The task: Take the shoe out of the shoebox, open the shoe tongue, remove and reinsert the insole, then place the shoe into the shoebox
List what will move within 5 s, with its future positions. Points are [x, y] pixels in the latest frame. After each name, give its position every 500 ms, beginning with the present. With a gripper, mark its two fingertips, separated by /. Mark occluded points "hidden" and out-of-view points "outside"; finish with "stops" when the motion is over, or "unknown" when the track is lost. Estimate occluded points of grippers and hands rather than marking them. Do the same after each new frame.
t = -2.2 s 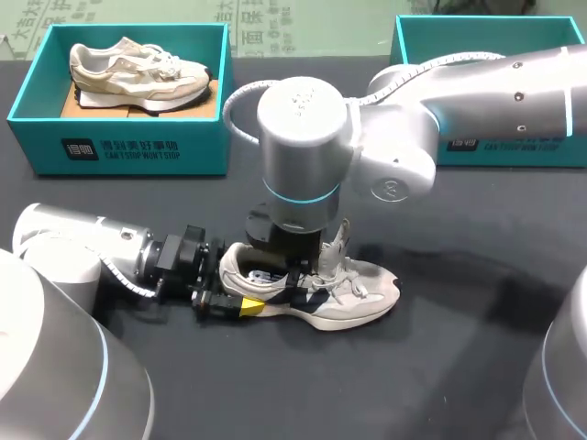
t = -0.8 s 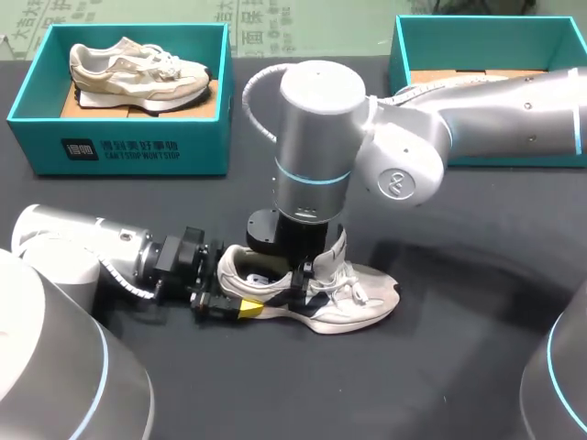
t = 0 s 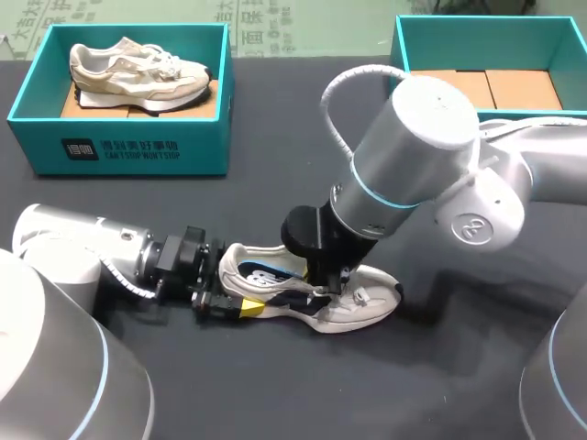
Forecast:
black and blue insole: [305, 290] [305, 280] [289, 274] [281, 270] [277, 268] [277, 268] [277, 268] [277, 268] [277, 268] [275, 268] [266, 261]
robot's right gripper: [307, 285]/[307, 282] [308, 268]/[308, 264] [284, 258]/[283, 255] [269, 252]/[268, 249] [274, 254]/[270, 240] [270, 244]/[268, 231] [264, 250]/[263, 233] [254, 253]/[254, 239] [246, 262]/[247, 251] [244, 260]/[245, 257] [234, 250]/[234, 247]

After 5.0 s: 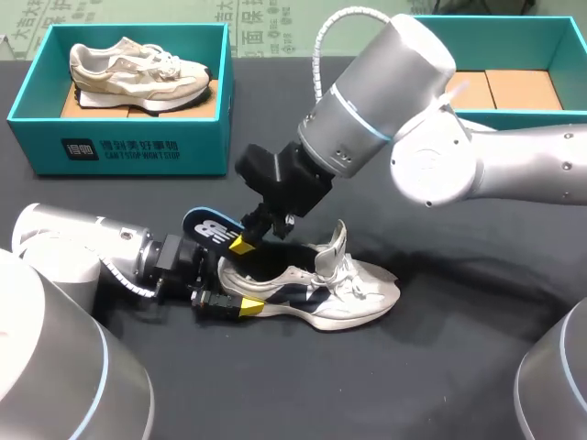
black and blue insole: [266, 261] [269, 250] [272, 240] [294, 216] [322, 192] [355, 183] [388, 177] [413, 185] [422, 204] [418, 212] [417, 211]
robot's right gripper: [234, 250]/[234, 247] [218, 239]/[217, 235] [240, 216]/[239, 213] [261, 184]/[260, 180] [307, 180]/[306, 177] [337, 148]/[337, 145] [362, 155]/[362, 152] [400, 154]/[399, 152] [410, 174]/[409, 172] [405, 182]/[404, 179] [405, 181]/[404, 179]

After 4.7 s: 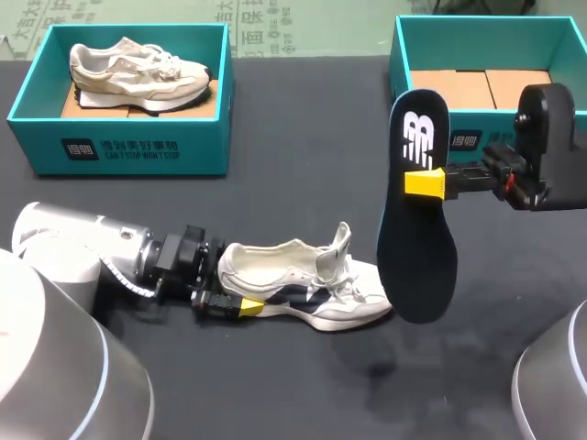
robot's left gripper: [271, 266]/[264, 303] [260, 263]/[255, 303] [239, 255]/[233, 297] [235, 249]/[228, 293] [232, 245]/[223, 289] [234, 245]/[226, 287] [243, 242]/[233, 285] [263, 218]/[251, 263] [292, 224]/[282, 265] [292, 245]/[289, 270] [291, 256]/[290, 266]

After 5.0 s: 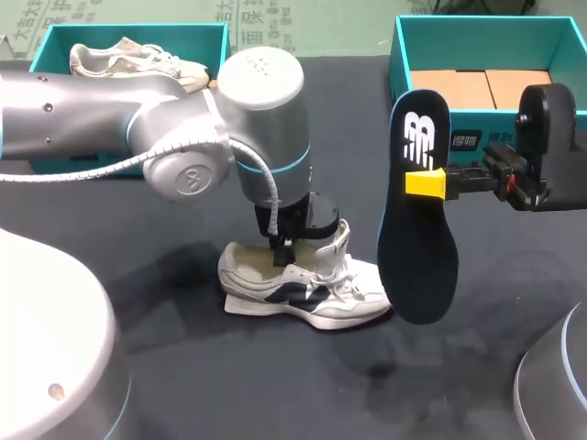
white sneaker: [306, 283] [307, 279] [294, 274] [278, 279] [269, 287] [283, 296] [288, 311] [293, 308] [297, 305] stops
robot's left gripper: [291, 256]/[290, 266] [291, 259]/[290, 261] [289, 242]/[288, 243] [277, 240]/[275, 241] [285, 251]/[283, 251] [298, 260]/[296, 260] [307, 277]/[305, 277] [317, 280]/[315, 280] [342, 262]/[308, 264] [344, 202]/[296, 216] [319, 191]/[279, 213]

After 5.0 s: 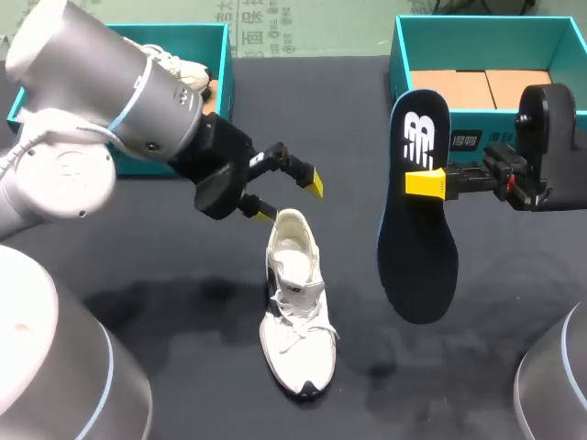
black and blue insole: [417, 211] [417, 211] [420, 210] [415, 184] [404, 165] [391, 160] [376, 157] [354, 147] [340, 147] stops
robot's left gripper: [319, 191]/[279, 213] [315, 172]/[289, 201] [300, 159]/[287, 193] [291, 139]/[285, 178] [291, 137]/[287, 176] [293, 130]/[288, 168] [301, 126]/[296, 165] [312, 126]/[305, 166] [320, 131]/[314, 158] [331, 137]/[327, 154] [338, 142]/[336, 151]
robot's right gripper: [406, 181]/[405, 179] [406, 181]/[405, 179] [406, 179]/[405, 177] [406, 145]/[404, 145] [391, 125]/[389, 126] [377, 115]/[376, 117] [368, 112]/[368, 114] [341, 103]/[341, 107] [324, 106]/[324, 109] stops

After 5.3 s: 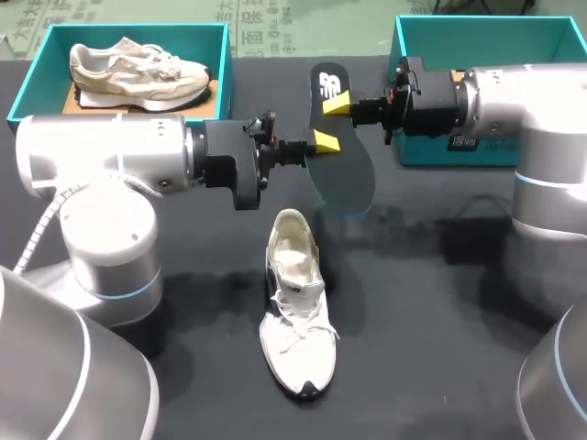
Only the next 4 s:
black and blue insole: [339, 144] [338, 145] [312, 144] [277, 145] [269, 141] [270, 128] [270, 116] [274, 118] [282, 142]
robot's left gripper: [338, 145]/[338, 147] [337, 145]/[336, 147] [311, 144]/[310, 146] [273, 145]/[273, 148] [272, 135]/[272, 138] [276, 121]/[277, 125] [271, 115]/[272, 117] [275, 109]/[275, 109] [282, 122]/[281, 121]
robot's right gripper: [324, 105]/[324, 109] [326, 98]/[325, 113] [342, 100]/[336, 138] [352, 104]/[346, 142] stops

